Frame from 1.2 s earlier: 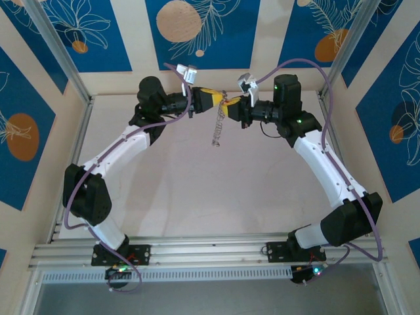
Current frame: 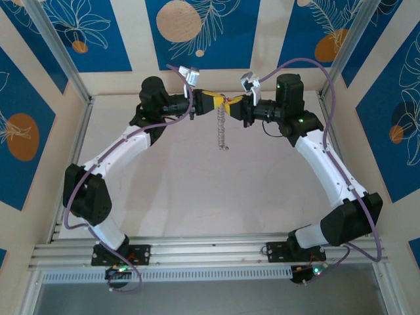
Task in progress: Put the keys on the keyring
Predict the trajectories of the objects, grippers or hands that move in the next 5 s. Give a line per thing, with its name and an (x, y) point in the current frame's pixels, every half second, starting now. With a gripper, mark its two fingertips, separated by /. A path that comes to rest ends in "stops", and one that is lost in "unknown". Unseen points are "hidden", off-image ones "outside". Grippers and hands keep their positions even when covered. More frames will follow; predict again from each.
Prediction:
metal plate with keyrings: (222, 123) (223, 123) (221, 126) (207, 131) (199, 141) (199, 155) (199, 164) stops
key with red tag: (228, 100) (229, 100) (225, 103) (211, 112) (206, 124) (213, 152) (210, 180) (213, 181) stops
robot's left gripper: (223, 99)/(223, 99) (222, 100)/(223, 101) (209, 100)/(213, 106) (190, 101)/(196, 107) (186, 102)/(192, 108) (187, 103)/(193, 108) (187, 104)/(193, 109) (177, 109)/(189, 115) (135, 134)/(159, 137) (127, 157)/(150, 159) (128, 148)/(150, 151)
robot's right gripper: (225, 105)/(225, 105) (227, 107)/(228, 107) (224, 107)/(224, 106) (208, 115)/(208, 115) (200, 127)/(200, 127) (214, 160)/(214, 160) (212, 180)/(217, 180) (226, 156)/(238, 153) (266, 127)/(287, 132) (278, 148)/(300, 153) (268, 147)/(289, 149)

